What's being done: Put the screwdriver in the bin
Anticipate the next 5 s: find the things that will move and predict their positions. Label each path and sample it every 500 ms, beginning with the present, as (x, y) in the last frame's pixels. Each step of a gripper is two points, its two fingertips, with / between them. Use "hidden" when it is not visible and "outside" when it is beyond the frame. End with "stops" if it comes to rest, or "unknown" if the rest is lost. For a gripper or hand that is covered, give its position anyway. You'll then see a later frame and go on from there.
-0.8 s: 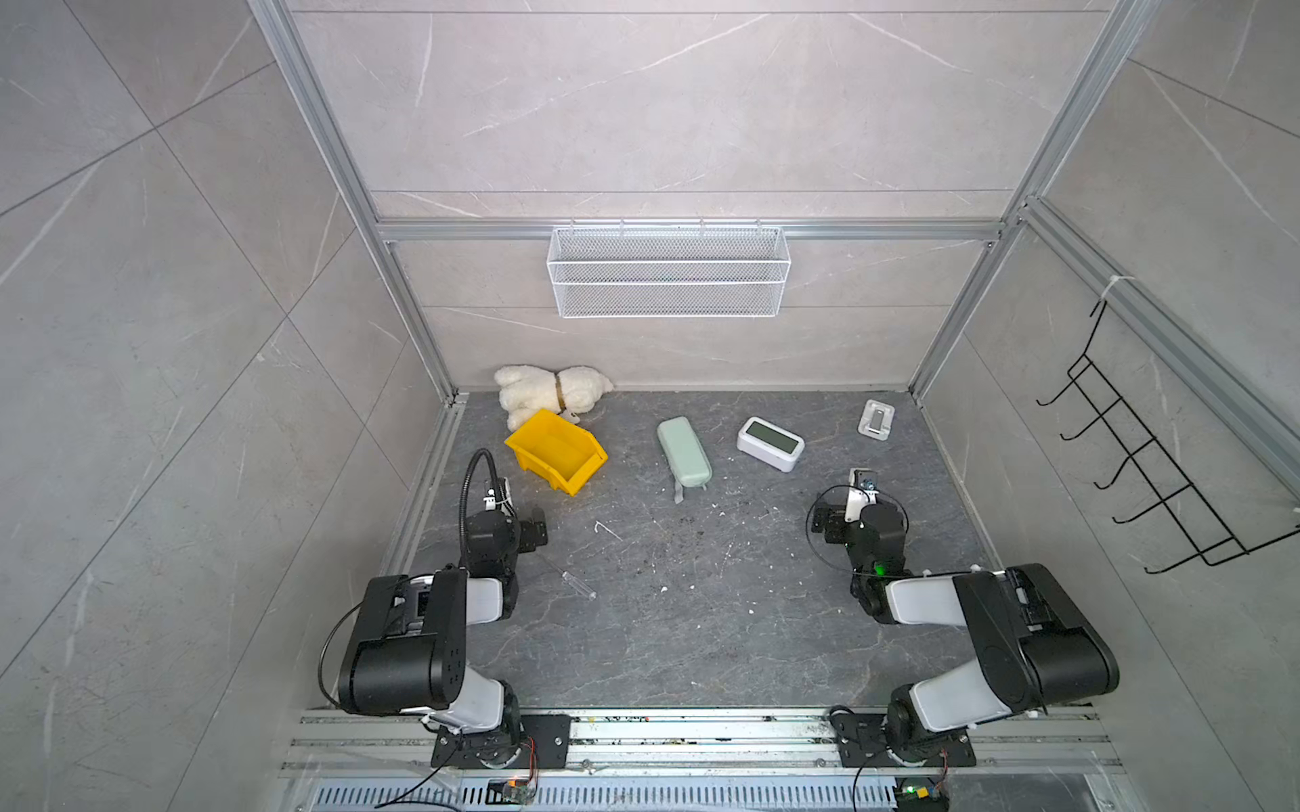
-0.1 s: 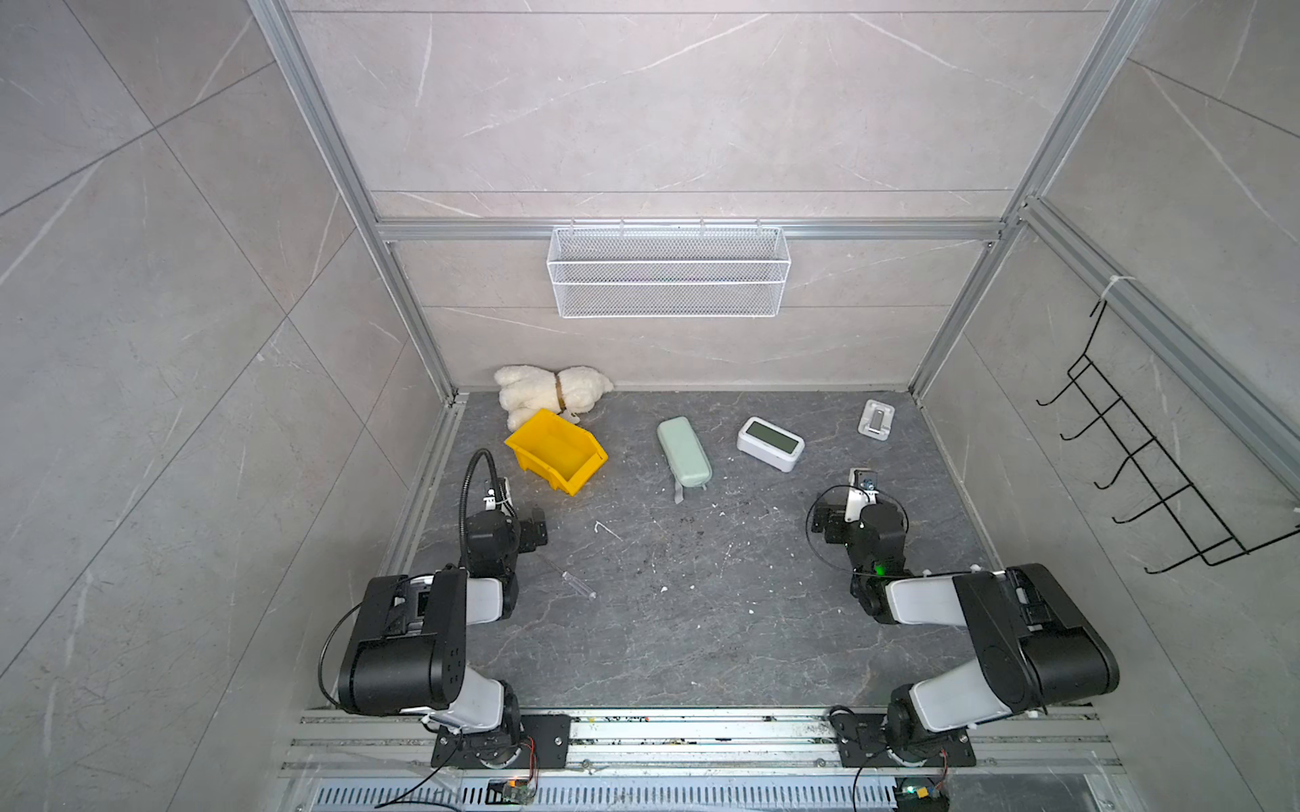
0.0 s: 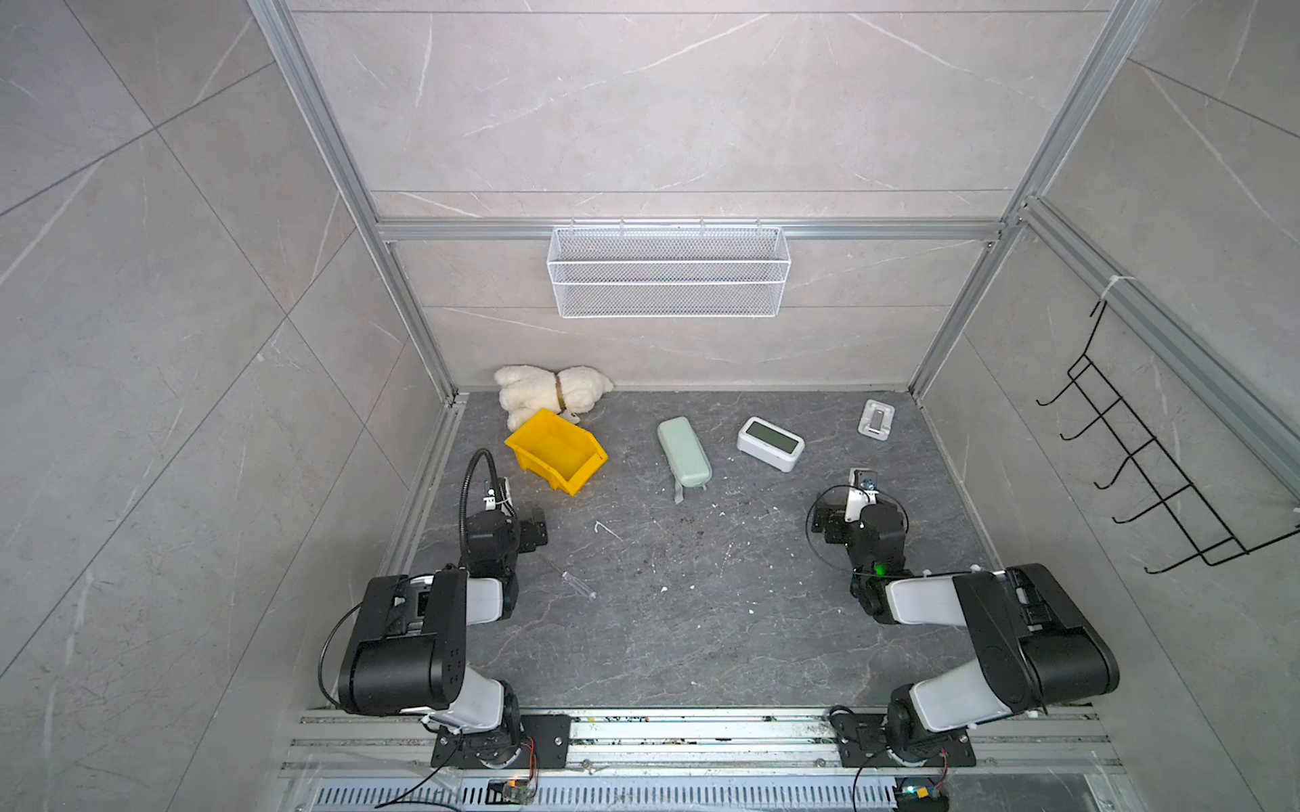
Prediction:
left gripper: (508, 532)/(544, 532) (499, 511)/(566, 501) (508, 520)/(593, 510) (532, 557)/(588, 544) (556, 595)/(584, 578) (569, 597)/(580, 588) (568, 585)/(576, 579) (568, 512)/(576, 506) (557, 469)/(565, 463) stops
right gripper: (815, 518)/(845, 520) (808, 490)/(862, 495) (778, 485)/(837, 489) (759, 528)/(815, 521) (741, 572)/(793, 552) (736, 581)/(788, 557) (734, 577)/(785, 554) (711, 543)/(762, 525) (682, 514)/(731, 499) (664, 507)/(713, 492) (660, 507)/(709, 491)

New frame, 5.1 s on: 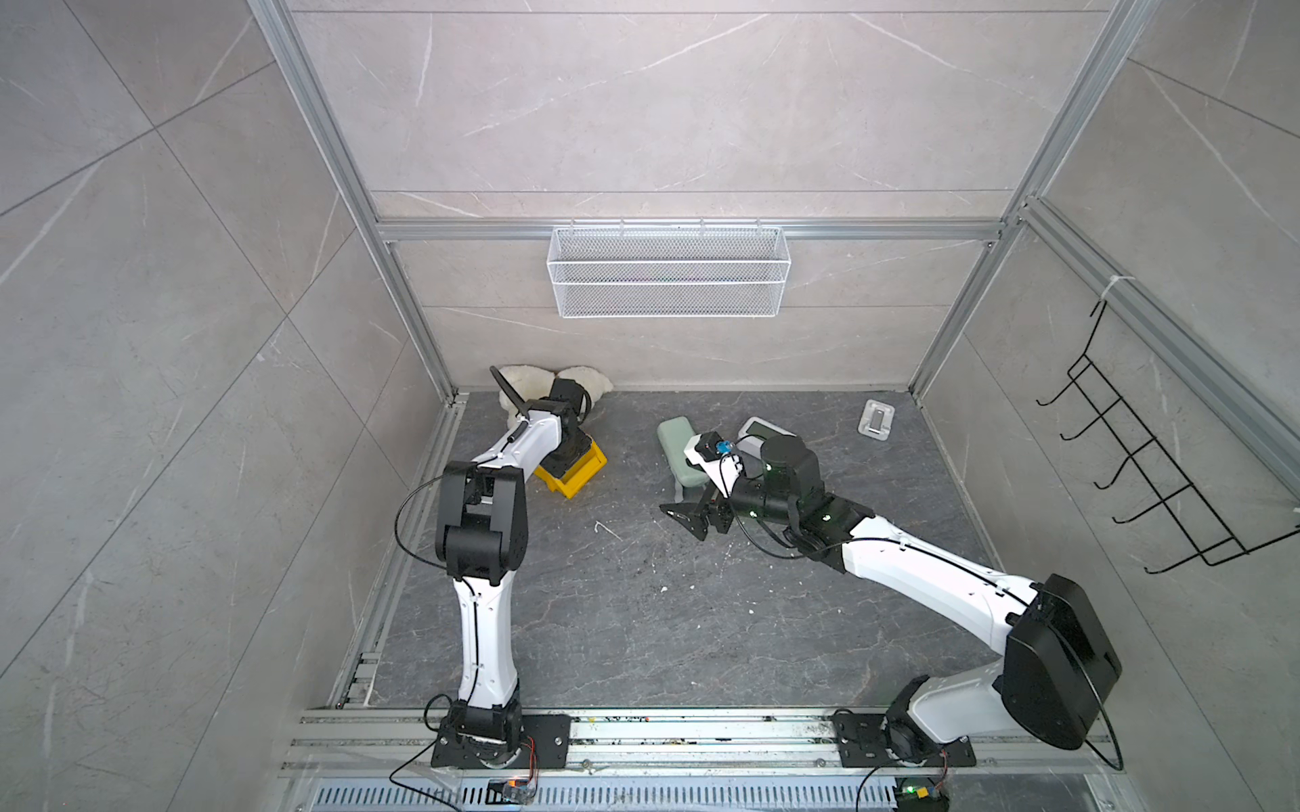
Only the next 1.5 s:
left gripper: (548, 471)/(569, 457) (544, 436)/(575, 426) (487, 497)/(571, 483) (515, 531)/(566, 525)
right gripper: (660, 507)/(709, 491) (674, 501)/(721, 489) (774, 483)/(829, 489) (804, 515)/(841, 518)

